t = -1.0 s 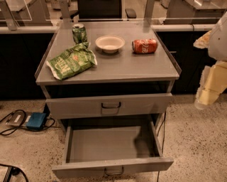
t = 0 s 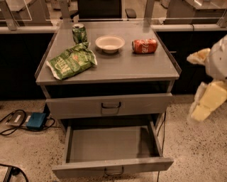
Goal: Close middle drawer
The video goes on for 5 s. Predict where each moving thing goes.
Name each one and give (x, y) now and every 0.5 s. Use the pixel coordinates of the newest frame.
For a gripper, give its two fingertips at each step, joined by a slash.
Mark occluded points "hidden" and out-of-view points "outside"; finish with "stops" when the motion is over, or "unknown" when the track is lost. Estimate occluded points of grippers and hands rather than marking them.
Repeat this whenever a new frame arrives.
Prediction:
robot gripper: (188, 59)/(192, 121) (170, 96)/(175, 154) (157, 123)/(161, 172) (154, 137)/(156, 164) (151, 151)/(151, 156) (148, 159)/(149, 163) (152, 173)/(154, 177) (153, 175)/(154, 179) (148, 175)/(149, 179) (138, 172)/(139, 175) (135, 173)/(136, 177)

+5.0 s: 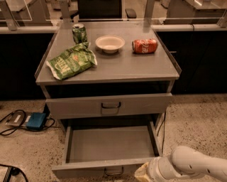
gray drawer with black handle: (112, 149) (112, 149) (112, 149) (112, 144) (111, 139) (111, 135) (111, 130) (111, 127) stops
robot gripper: (135, 173)/(136, 177) (134, 175)/(135, 179) (134, 177)/(135, 181) (134, 168)/(132, 181) (135, 159)/(130, 181) (133, 152)/(128, 175) (127, 149)/(126, 156) (126, 147)/(127, 151) (128, 144)/(129, 147) stops

